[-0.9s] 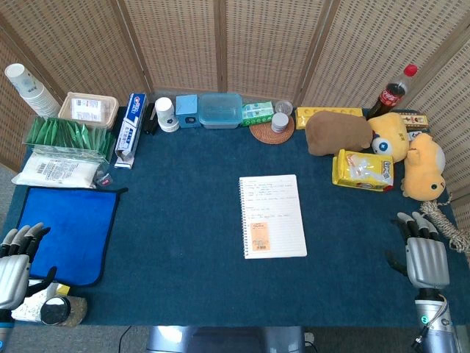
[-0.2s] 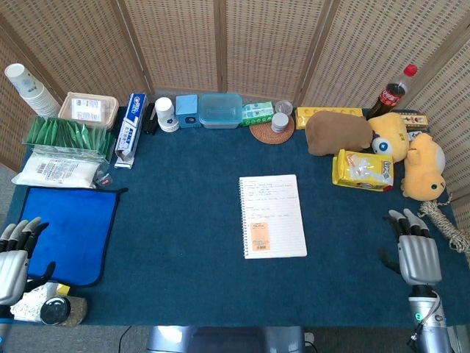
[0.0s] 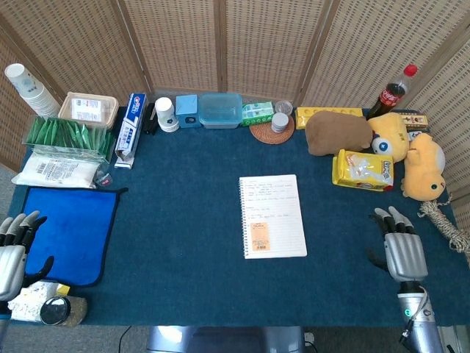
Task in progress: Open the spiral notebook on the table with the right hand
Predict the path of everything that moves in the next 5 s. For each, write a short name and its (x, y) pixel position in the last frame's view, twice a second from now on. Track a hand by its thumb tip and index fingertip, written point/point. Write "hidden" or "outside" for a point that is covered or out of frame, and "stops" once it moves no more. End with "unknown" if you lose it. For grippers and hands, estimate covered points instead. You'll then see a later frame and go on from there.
white spiral notebook: (272, 216) (272, 216) (272, 216) (272, 216) (272, 216) (270, 215) (267, 214) (262, 212) (256, 210) (250, 209) (245, 208)
left robot hand: (51, 257)/(46, 218) (55, 250)/(50, 210) (54, 249)/(50, 208) (49, 251)/(43, 211) (47, 252)/(40, 212) (44, 253)/(37, 213) (42, 253)/(34, 213) (40, 254)/(31, 214) (37, 256)/(26, 216) (32, 259)/(20, 219) (25, 262)/(12, 223)
right robot hand: (368, 250)/(371, 215) (339, 259)/(338, 217) (327, 265)/(319, 221) (319, 262)/(309, 220) (313, 258)/(303, 217) (308, 256)/(298, 215) (301, 253)/(291, 211) (288, 245)/(278, 200) (268, 235)/(258, 188) (247, 227)/(232, 179) (227, 217)/(209, 167)

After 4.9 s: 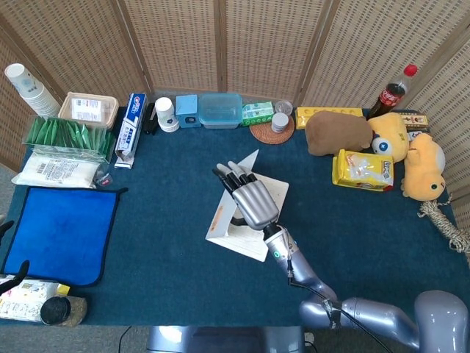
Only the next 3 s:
white spiral notebook: (247, 209) (239, 206) (225, 205) stops
left robot hand: (26, 261)/(13, 222) (22, 265)/(7, 226) (16, 270)/(1, 231) (25, 269)/(13, 230) (39, 266)/(30, 227) (40, 269)/(32, 230) (46, 275)/(38, 236)
right robot hand: (231, 219)/(213, 170) (212, 206)/(195, 158) (201, 206)/(183, 159) (238, 202)/(225, 154) (305, 215)/(300, 163) (354, 245)/(359, 195) (374, 263)/(383, 216)

